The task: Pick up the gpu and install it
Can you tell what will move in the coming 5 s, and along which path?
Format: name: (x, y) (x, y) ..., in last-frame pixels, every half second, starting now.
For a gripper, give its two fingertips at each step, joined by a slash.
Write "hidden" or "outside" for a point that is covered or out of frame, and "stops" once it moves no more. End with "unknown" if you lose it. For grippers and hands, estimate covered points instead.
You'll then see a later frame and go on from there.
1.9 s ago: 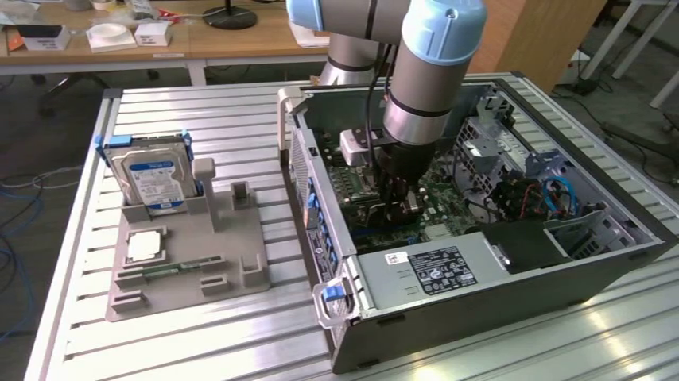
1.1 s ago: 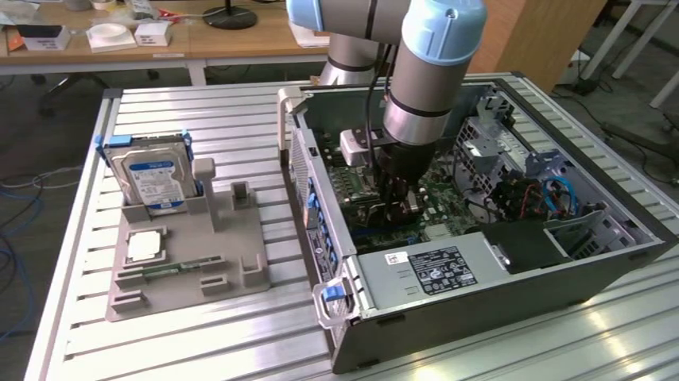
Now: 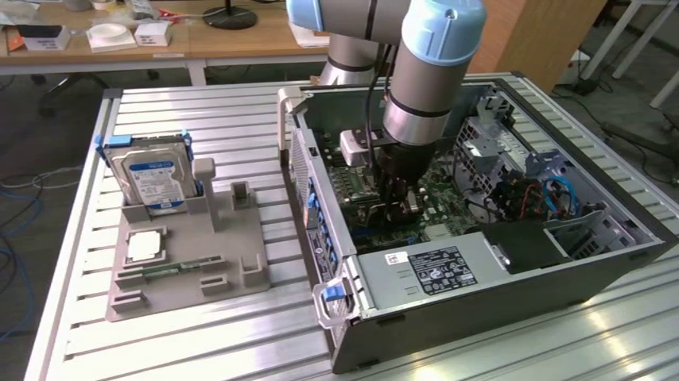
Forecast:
gripper: (382, 217)/(386, 225) (382, 215)/(387, 227) (382, 214)/(387, 226) (383, 211)/(389, 223) (385, 207)/(390, 219) (387, 203)/(392, 215) (389, 198)/(395, 210) (393, 201)/(394, 203) stops

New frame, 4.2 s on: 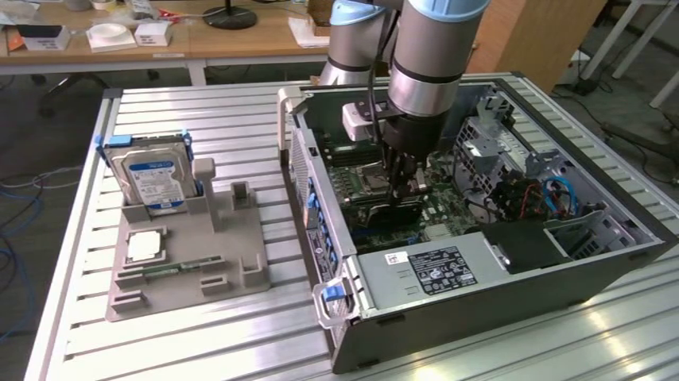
gripper: (393, 202)/(393, 202) (393, 202)/(393, 202) (393, 202)/(393, 202) (390, 203)/(390, 203) (381, 204)/(381, 204) (375, 205)/(375, 205) (366, 207)/(366, 207) (365, 204)/(366, 204) (365, 199)/(365, 200) (362, 197)/(362, 197) (359, 197)/(359, 197)

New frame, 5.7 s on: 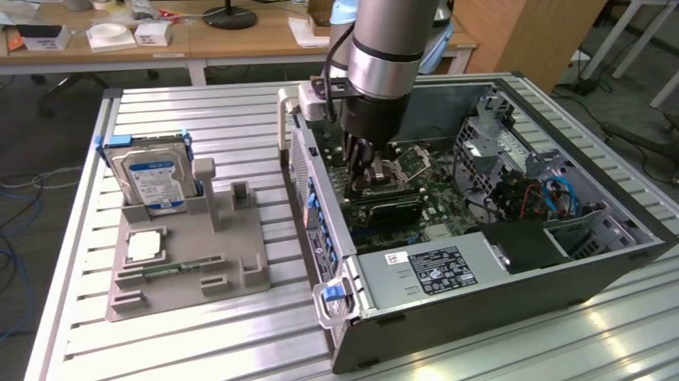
gripper: (353, 197)/(353, 197) (350, 195)/(350, 195) (344, 196)/(344, 196) (338, 196)/(338, 196) stops

